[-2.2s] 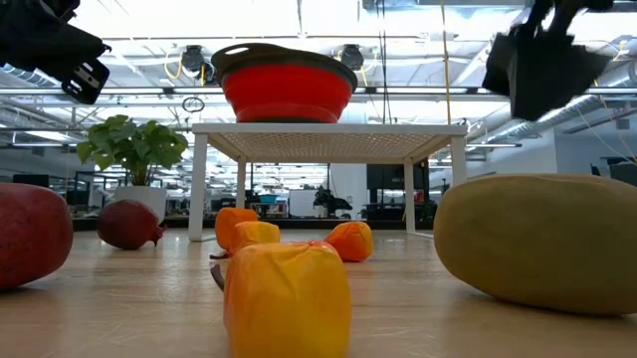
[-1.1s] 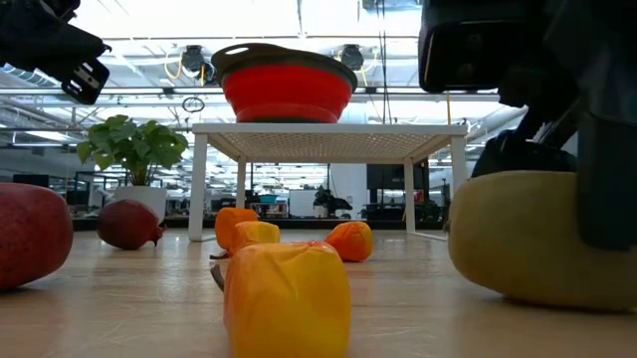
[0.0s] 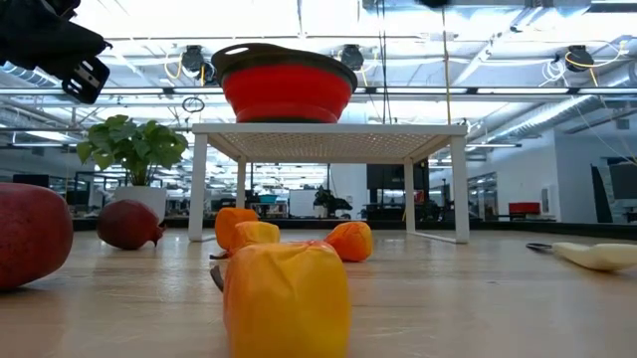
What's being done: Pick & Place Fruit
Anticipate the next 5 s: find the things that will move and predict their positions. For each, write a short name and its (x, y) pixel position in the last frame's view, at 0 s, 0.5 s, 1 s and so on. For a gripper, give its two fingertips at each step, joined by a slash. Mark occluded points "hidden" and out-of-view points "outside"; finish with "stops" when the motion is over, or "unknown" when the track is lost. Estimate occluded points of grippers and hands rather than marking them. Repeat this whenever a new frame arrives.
robot's left gripper: (103, 42)/(99, 38) (107, 21)/(103, 16) (128, 16)/(126, 11) (136, 25)/(135, 21) (136, 26)/(135, 22) (136, 28)/(135, 24) (140, 32)/(139, 29) stops

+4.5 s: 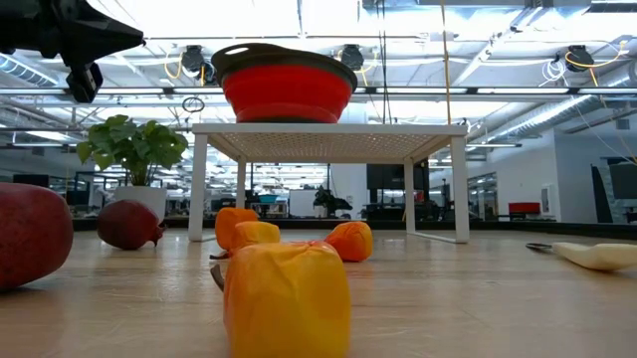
robot's left gripper: (143, 36)/(142, 32) (143, 36)/(142, 32) (143, 36)/(142, 32) (143, 36)/(142, 32) outside outside outside outside outside outside outside
robot's right gripper: outside outside outside outside outside outside (337, 21)/(346, 10) (337, 16)/(344, 2) (338, 8)/outside outside outside

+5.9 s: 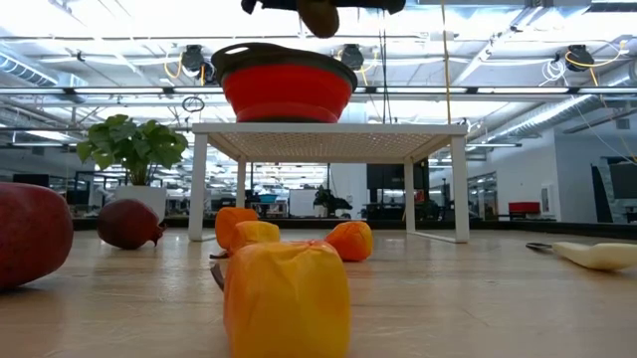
brown kiwi: (317, 13) (294, 25) (270, 38) (277, 34) (284, 30) (291, 26) hidden hidden hidden hidden hidden
robot's left gripper: (315, 3)/outside (289, 26)/(300, 13) (269, 38)/(279, 20) (271, 8)/outside outside (289, 39)/(299, 14) (279, 78)/(289, 62) (275, 69)/(282, 64) (268, 59)/(273, 61) (266, 71)/(271, 71) (268, 76)/(273, 77)
robot's right gripper: (339, 1)/outside (352, 4)/outside outside outside outside outside outside outside outside stops

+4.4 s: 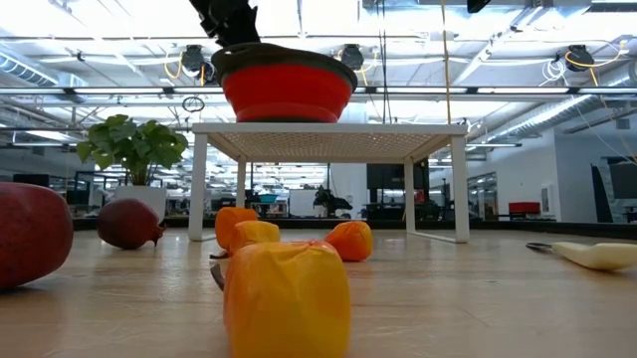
robot's left gripper: (266, 68)/(271, 68) (268, 76)/(273, 76) (265, 79)/(274, 79) (272, 27)/(281, 18) (206, 1)/outside (143, 5)/(143, 1) (83, 76)/(83, 75) (95, 147)/(95, 147) (121, 156)/(112, 155) (146, 180)/(128, 176) (156, 200)/(140, 200)

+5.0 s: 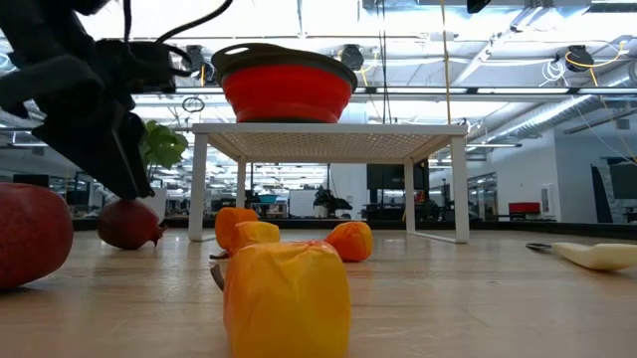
dark red pomegranate: (129, 224) (129, 224) (129, 224) (131, 224) (137, 200) (154, 86) hidden hidden hidden hidden hidden
robot's left gripper: (156, 200)/(140, 200) (158, 215)/(140, 215) (155, 229)/(134, 231) (154, 247)/(134, 253) (155, 238)/(146, 238) (185, 114)/(181, 86) outside outside outside outside outside

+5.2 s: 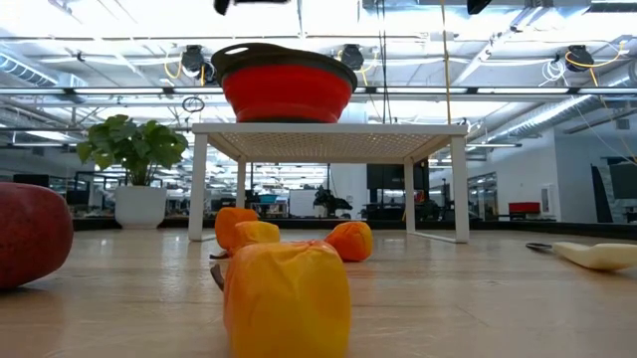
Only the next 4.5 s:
robot's left gripper: outside (313, 50)/(320, 40) (303, 84)/(309, 75) (305, 113)/(312, 106) (307, 113)/(314, 105) (305, 114)/(316, 102) (294, 50)/(305, 24) outside outside outside

